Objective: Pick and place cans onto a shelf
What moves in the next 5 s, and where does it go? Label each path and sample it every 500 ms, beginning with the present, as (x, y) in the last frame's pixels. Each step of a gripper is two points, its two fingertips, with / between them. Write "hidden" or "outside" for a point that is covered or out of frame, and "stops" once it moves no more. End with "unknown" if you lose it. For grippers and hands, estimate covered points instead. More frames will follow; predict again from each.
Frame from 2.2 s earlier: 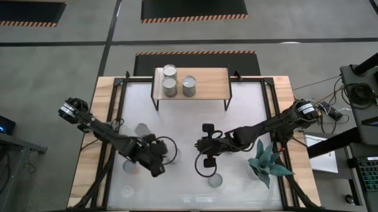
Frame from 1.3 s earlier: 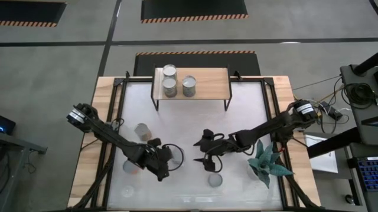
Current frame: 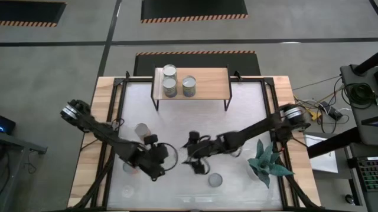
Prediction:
silver can with green label: (193, 149) (214, 87) (203, 69) (200, 72) (202, 74) (202, 75) (201, 75) (200, 76) (195, 76) (191, 77) (187, 76)
robot's left gripper: (167, 154)/(168, 156) (168, 140)/(168, 142) (167, 132)/(168, 134) stops
robot's right gripper: (181, 161)/(180, 148) (210, 91)/(216, 80) (200, 70)/(205, 62) (197, 73)/(203, 65) (198, 77)/(203, 68) (200, 77)/(206, 67) (212, 75)/(218, 67) (211, 73)/(211, 73) (200, 72)/(200, 72) (201, 73)/(201, 73) (196, 74)/(196, 74)

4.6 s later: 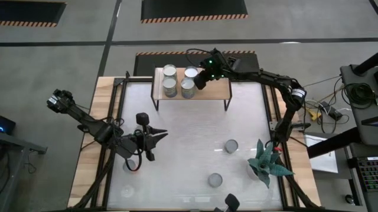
robot's left gripper: (167, 131)/(168, 133) (168, 131)/(168, 133) (168, 131)/(168, 133) (167, 131)/(167, 133) (166, 131)/(167, 133) (140, 136)/(140, 136) (141, 130)/(141, 131) (138, 125)/(147, 133) (137, 126)/(147, 133) (139, 126)/(149, 133) (145, 127)/(153, 134)
robot's right gripper: (198, 74)/(198, 74) (198, 74)/(198, 74) (195, 86)/(195, 86) (195, 85)/(195, 85) (203, 121)/(203, 121) (205, 139)/(205, 139) (205, 139)/(205, 139) (207, 140)/(207, 140) (208, 141)/(208, 141) stops

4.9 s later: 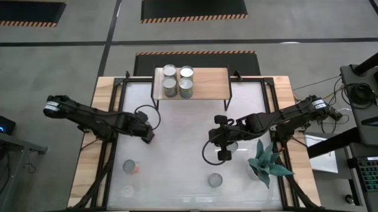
can with orange label: hidden (191, 120) (196, 111) (205, 95) (207, 91) (208, 89) stops
robot's left gripper: (141, 127)/(149, 133) (172, 118)/(178, 129) (196, 104)/(200, 117) (203, 86)/(207, 97) (203, 82)/(209, 92) (204, 81)/(209, 92) (204, 81)/(209, 92) (205, 82)/(210, 92) (205, 82)/(210, 92) (203, 79)/(208, 89) (203, 78)/(209, 90)
robot's right gripper: (209, 141)/(209, 141) (218, 135)/(218, 135) (222, 131)/(222, 131) stops

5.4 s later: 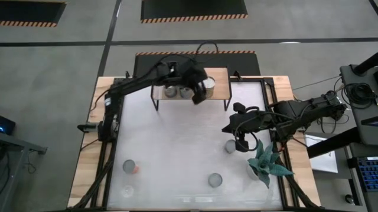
can with orange label: (208, 87) (208, 87) (208, 87) (207, 85) (205, 78) (204, 71) (203, 70) (203, 70) (200, 70) (198, 70) (196, 69)
robot's left gripper: (200, 79)/(206, 93) (188, 105)/(192, 123) (164, 103)/(168, 113) (153, 99)/(154, 101) (154, 101)/(155, 102) stops
robot's right gripper: (222, 131)/(222, 131) (220, 115)/(220, 115) (209, 88)/(209, 88) (205, 83)/(205, 83) (200, 79)/(200, 79) (203, 65)/(203, 65) (198, 63)/(198, 63) (210, 64)/(210, 64) (208, 65)/(208, 65) (207, 69)/(207, 69) (201, 69)/(201, 69)

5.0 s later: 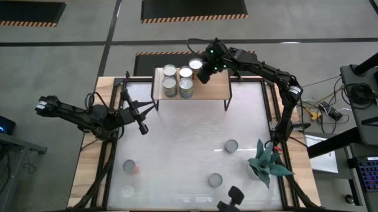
can with orange label: (196, 69) (195, 69) (191, 68) (190, 68) (187, 67) (185, 67) stops
robot's right gripper: (201, 69)/(201, 69) (204, 68)/(204, 68) (198, 67)/(198, 67) (197, 65)/(197, 65) (197, 63)/(197, 63) (194, 63)/(194, 63) (192, 63)/(192, 63) (187, 66)/(187, 66) (190, 72)/(190, 72) (197, 86)/(197, 86) (195, 86)/(195, 86)

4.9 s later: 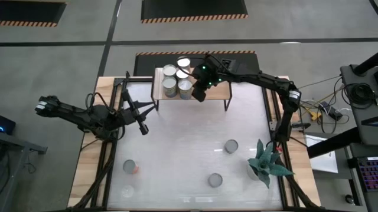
robot's left gripper: (155, 102)/(156, 104) (155, 102)/(156, 104) (155, 102)/(156, 104) (155, 101)/(156, 103) (164, 110)/(164, 112) (185, 107)/(185, 108) (184, 97)/(185, 98) (183, 95)/(184, 96) (171, 112)/(171, 114) (158, 110)/(158, 111) (159, 110)/(159, 112)
robot's right gripper: (193, 85)/(193, 85) (192, 87)/(192, 87) (195, 89)/(195, 89) (203, 116)/(203, 116) (204, 135)/(204, 135) (208, 129)/(208, 129) (214, 126)/(214, 126) (213, 127)/(213, 127) (214, 127)/(214, 127) (222, 137)/(222, 137) (232, 147)/(233, 146)

